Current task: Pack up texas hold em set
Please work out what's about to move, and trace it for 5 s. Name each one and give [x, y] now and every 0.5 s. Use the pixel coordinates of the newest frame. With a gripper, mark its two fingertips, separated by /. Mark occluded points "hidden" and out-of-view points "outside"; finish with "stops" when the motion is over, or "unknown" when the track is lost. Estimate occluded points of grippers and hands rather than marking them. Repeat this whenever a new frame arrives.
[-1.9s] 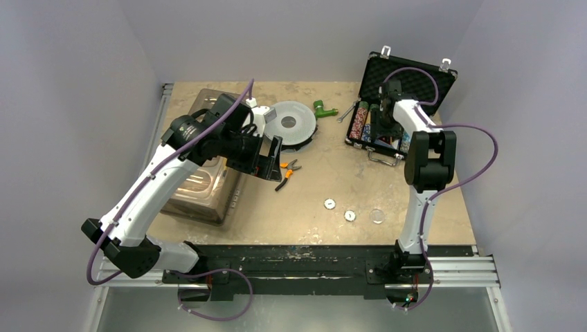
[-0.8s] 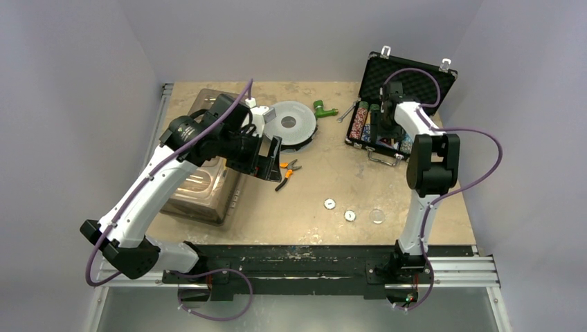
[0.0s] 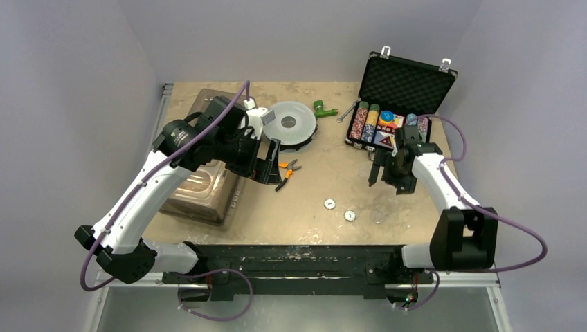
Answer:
clear round dealer button: [377, 216] [377, 216] [377, 216] [377, 216] [376, 214] [374, 203] [376, 169] [389, 134] [395, 124] stops
robot's right gripper: [370, 184]/[393, 192] [363, 212]/[383, 221] [365, 212]/[382, 221] [367, 213]/[381, 220] [368, 214]/[379, 219] [368, 202]/[379, 207] [367, 175]/[376, 180] [388, 135]/[394, 143] [397, 115]/[402, 124] stops

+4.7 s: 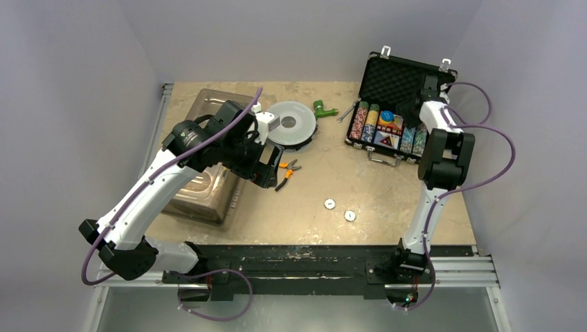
robot's left gripper: [251, 171]/[276, 184] [251, 171]/[276, 184] [251, 171]/[276, 184] [251, 171]/[276, 184] [251, 171]/[276, 184] [251, 171]/[276, 185] [251, 171]/[276, 185] [251, 171]/[276, 185] [251, 171]/[276, 185] [253, 172]/[277, 185] [265, 171]/[289, 181]
robot's right gripper: [399, 113]/[404, 122] [398, 114]/[403, 122] [397, 114]/[402, 122] [396, 115]/[401, 124] [392, 113]/[402, 126] [395, 113]/[396, 114] [393, 123]/[393, 123] [393, 120]/[393, 120] [387, 115]/[387, 115] [398, 105]/[406, 111] [373, 136]/[390, 144]

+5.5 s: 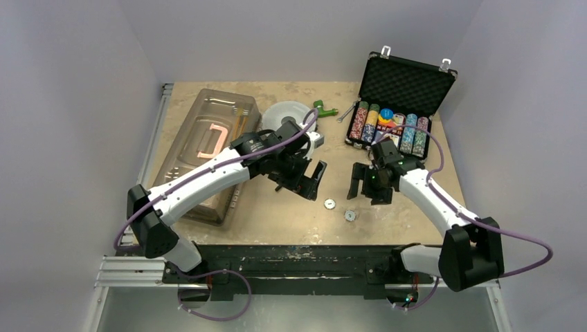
white poker chip: [349, 216] [349, 216] [349, 216] [349, 216] [349, 216] [346, 216] [345, 215] [338, 217] [315, 226] stops
robot's left gripper: [292, 185]/[315, 197] [286, 179]/[310, 191] [283, 178]/[307, 192] [284, 179]/[308, 193] [283, 180]/[307, 194] [283, 180]/[306, 194] [283, 180]/[306, 194] [276, 178]/[300, 190] [275, 179]/[299, 188] [268, 175]/[293, 184] [260, 173]/[286, 181]
robot's right gripper: [348, 197]/[368, 202] [339, 209]/[364, 214] [340, 210]/[357, 212] [340, 214]/[355, 216] [339, 214]/[352, 215] [339, 214]/[349, 215] [340, 214]/[348, 215] [340, 212]/[347, 213] [337, 202]/[344, 202] [311, 217]/[328, 213] [307, 230]/[320, 224]

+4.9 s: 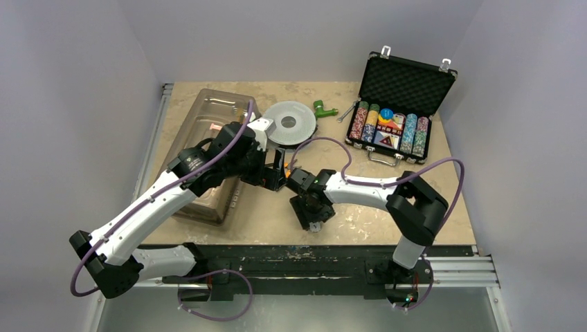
white poker chip: [315, 226] [315, 226] [315, 226] [317, 224] [329, 215] [329, 215] [329, 215] [329, 215] [329, 215] [331, 212] [331, 193]
robot's right gripper: [306, 228]/[320, 222] [309, 230]/[319, 226] [309, 230]/[318, 226] [311, 229]/[318, 225] [325, 207]/[331, 207] [319, 212]/[334, 209] [324, 216]/[334, 214] [323, 216]/[333, 214] [324, 215]/[331, 213] [325, 211]/[333, 210] [330, 195]/[337, 196]

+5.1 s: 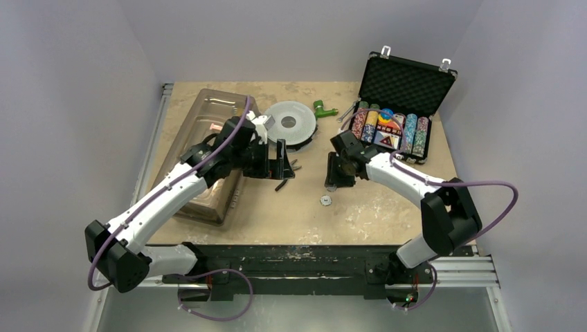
white poker chip: [331, 187] [325, 164] [318, 151] [317, 148] [316, 148] [315, 152] [311, 158] [310, 165] [322, 162] [337, 156] [365, 151]
robot's left gripper: [271, 173]/[294, 175] [286, 157]/[306, 156] [296, 152]/[310, 151] [305, 151]/[316, 150] [310, 147]/[316, 147] [315, 147]/[315, 147] [308, 156]/[308, 156] [307, 165]/[307, 165] [307, 166]/[307, 166] [297, 166]/[307, 162] [270, 160]/[290, 161]
robot's right gripper: [327, 184]/[334, 185] [321, 160]/[327, 163] [316, 146]/[321, 150] [315, 145]/[319, 150] [314, 143]/[318, 148] [314, 143]/[318, 147] [317, 148]/[327, 153] [319, 169]/[320, 171] [313, 172]/[313, 172] [314, 169]/[314, 169] [370, 150]/[370, 150]

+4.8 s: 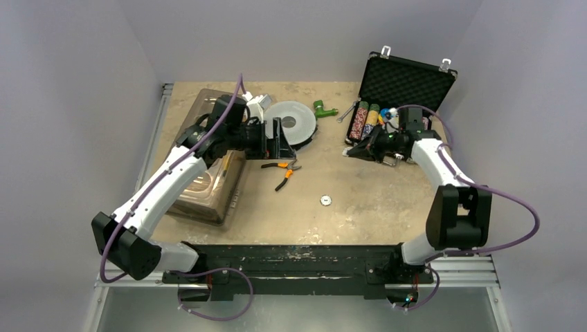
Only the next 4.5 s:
white poker chip: [347, 152] [404, 148] [411, 149] [412, 150] [413, 150] hidden hidden hidden hidden [416, 154]
robot's left gripper: [275, 157]/[295, 157] [267, 157]/[288, 161] stops
robot's right gripper: [348, 154]/[348, 154] [400, 149]/[400, 149] [411, 146]/[411, 146] [410, 147]/[410, 147] [408, 150]/[408, 150] [407, 150]/[407, 150] [402, 150]/[402, 150] [403, 147]/[403, 149] [407, 144]/[408, 151] [397, 119]/[413, 138]

